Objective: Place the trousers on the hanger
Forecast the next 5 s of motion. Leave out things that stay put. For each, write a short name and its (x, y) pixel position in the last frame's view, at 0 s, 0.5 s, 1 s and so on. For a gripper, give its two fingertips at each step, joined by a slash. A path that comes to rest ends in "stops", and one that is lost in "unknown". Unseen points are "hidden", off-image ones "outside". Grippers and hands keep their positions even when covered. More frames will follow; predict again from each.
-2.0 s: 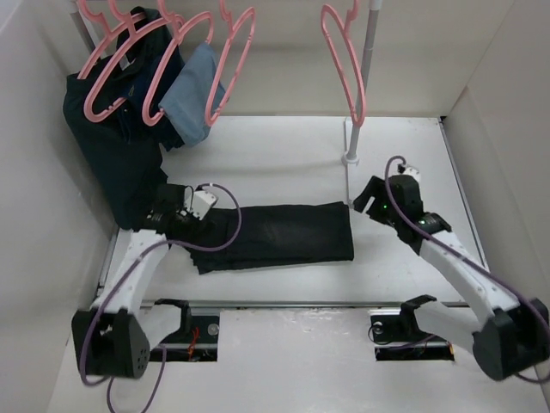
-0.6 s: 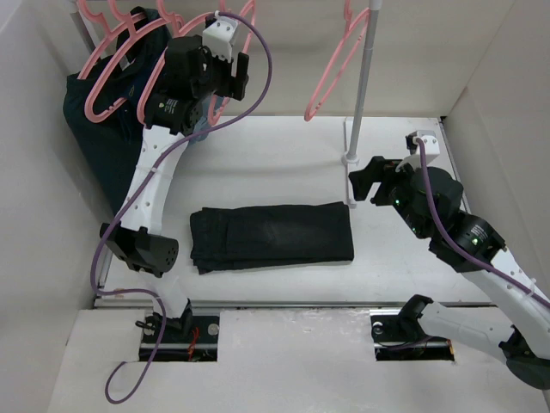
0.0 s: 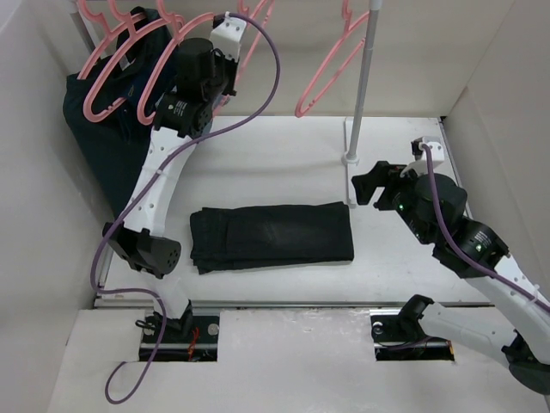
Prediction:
black trousers: (272, 237) (272, 237) (272, 237) (272, 237) (272, 237) (272, 237) (272, 237) (272, 237) (261, 235) (243, 232) (233, 236)
pink plastic hanger: (241, 53) (221, 88) (246, 188) (254, 188) (267, 200) (274, 209) (270, 213) (263, 219) (260, 222) (260, 223) (251, 220)
robot's left gripper: (230, 67)/(232, 68) (208, 100)/(210, 101) (232, 199)/(233, 199) (238, 197)/(240, 197) (233, 206)/(255, 214) (241, 198)/(259, 208) (245, 205)/(247, 205) (228, 215)/(230, 215) (228, 215)/(229, 215) (228, 216)/(229, 215) (225, 209)/(227, 209)
robot's right gripper: (354, 175)/(380, 176) (317, 188)/(346, 186) (262, 185)/(282, 193) (242, 198)/(261, 214) (260, 210)/(262, 212) (277, 223)/(280, 224) (281, 227)/(289, 229) (312, 218)/(338, 223) (338, 242)/(346, 245) (277, 213)/(277, 213) (248, 232)/(248, 232)

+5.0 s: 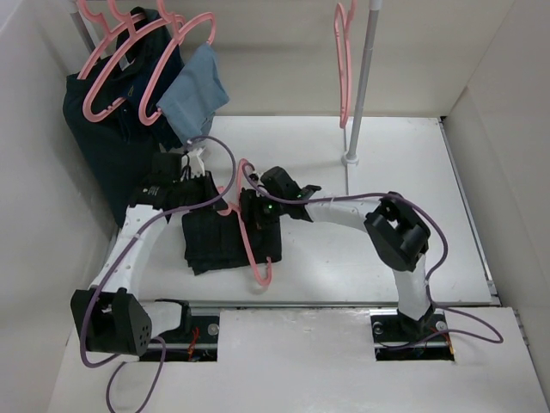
black trousers: (233, 237) (236, 235) (241, 232) (240, 232) (232, 235) (233, 235) (233, 235) (235, 234) (257, 231) stops
pink plastic hanger: (251, 220) (253, 218) (261, 216) (257, 217) (253, 215) (256, 213) (257, 212) (261, 209) (281, 211) (283, 207) (291, 202)
robot's left gripper: (227, 206)/(228, 206) (237, 201)/(239, 201) (240, 200)/(241, 200) (240, 200)/(241, 201) (243, 196)/(245, 196) (236, 193)/(238, 193) (236, 193)/(237, 193) (228, 183)/(244, 185) (229, 201)/(248, 202) (240, 167)/(258, 179) (245, 198)/(260, 202)
robot's right gripper: (246, 231)/(246, 231) (244, 234)/(254, 232) (272, 222)/(274, 221) (251, 213)/(251, 213) (238, 219)/(238, 219) (260, 223)/(274, 220) (239, 219)/(253, 218) (251, 224)/(253, 224) (267, 223)/(269, 224) (269, 219)/(270, 220) (281, 211)/(282, 212)

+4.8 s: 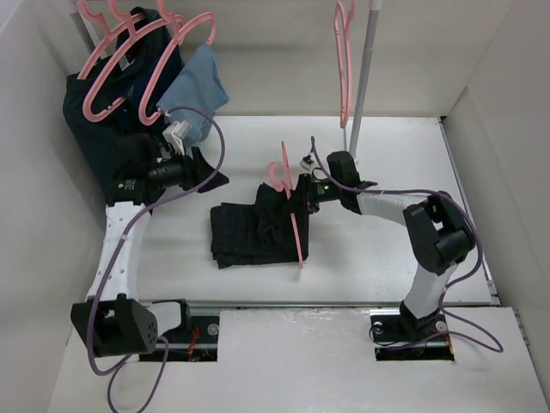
black trousers: (260, 230) (262, 229) (263, 225) (252, 220) (245, 228) (251, 234) (266, 211) (262, 201) (266, 199) (261, 204) (246, 223)
pink plastic hanger: (290, 202) (291, 200) (296, 199) (295, 205) (294, 210) (291, 207) (272, 175) (262, 157) (266, 154) (261, 159) (262, 176)
robot's left gripper: (220, 177)/(229, 179) (257, 214)/(276, 219) (274, 225)/(275, 226) (253, 198)/(254, 199) (214, 227)/(215, 228) (183, 233)/(197, 245) (240, 197)/(248, 230) (263, 181)/(275, 203) (277, 192)/(282, 197) (260, 198)/(263, 199) (247, 208)/(248, 209)
robot's right gripper: (280, 212)/(281, 214) (280, 211)/(281, 212) (282, 209)/(283, 210) (292, 211)/(293, 212) (295, 218)/(296, 219) (286, 220)/(287, 220) (258, 192)/(259, 192) (255, 165)/(256, 166) (256, 165)/(258, 165) (241, 171)/(254, 172) (282, 210)/(299, 188)

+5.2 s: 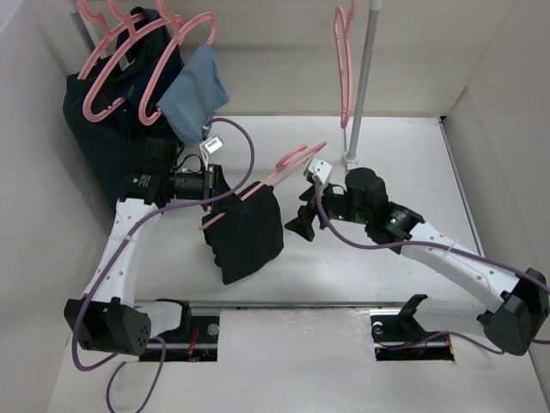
black trousers: (245, 231) (251, 227) (278, 208) (277, 207) (272, 207) (271, 198) (269, 142) (271, 136) (272, 142) (272, 156) (270, 146)
pink plastic hanger: (266, 182) (265, 175) (267, 177) (266, 175) (269, 173) (263, 158) (262, 104) (265, 97) (266, 101) (265, 111) (270, 109)
robot's left gripper: (248, 207)/(249, 208) (249, 202)/(250, 202) (244, 201)/(245, 202) (245, 194)/(246, 194) (250, 193)/(251, 193) (244, 179)/(244, 179) (249, 128)/(250, 127) (253, 118)/(255, 117) (253, 123)/(254, 123) (253, 133)/(255, 132) (253, 132)/(259, 134)
robot's right gripper: (284, 224)/(297, 199) (260, 216)/(270, 196) (287, 191)/(288, 190) (284, 183)/(286, 181) (278, 190)/(289, 180) (308, 195)/(329, 179) (307, 204)/(330, 189) (277, 124)/(303, 123) (248, 113)/(267, 122) (241, 111)/(250, 117) (243, 116)/(246, 118)

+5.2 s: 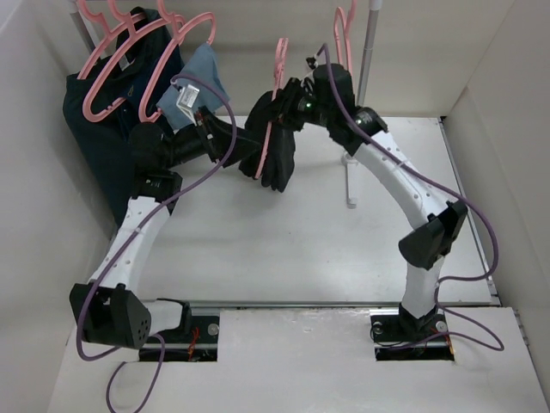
black trousers: (269, 143) (304, 108) (299, 81) (311, 93) (304, 95) (321, 103) (336, 108) (319, 99) (318, 100) (322, 101) (325, 101)
pink plastic hanger: (272, 108) (309, 80) (316, 60) (314, 55) (316, 55) (326, 57) (343, 62) (333, 59) stops
robot's left gripper: (252, 132)/(260, 143) (229, 143)/(246, 160) (229, 158)/(246, 172) (229, 162)/(247, 175) (228, 162)/(246, 174) (228, 162)/(246, 176) (228, 164)/(246, 177) (226, 167)/(245, 180) (208, 189)/(234, 201) (164, 202)/(196, 197) (150, 207)/(182, 196)
robot's right gripper: (258, 113)/(261, 115) (296, 90)/(298, 91) (303, 53)/(304, 55) (301, 54)/(302, 57) (306, 46)/(306, 49) (314, 52)/(315, 57) (329, 40)/(333, 64) (325, 106)/(340, 120) (334, 204)/(357, 208) (365, 213)/(386, 225) (368, 211)/(389, 224)

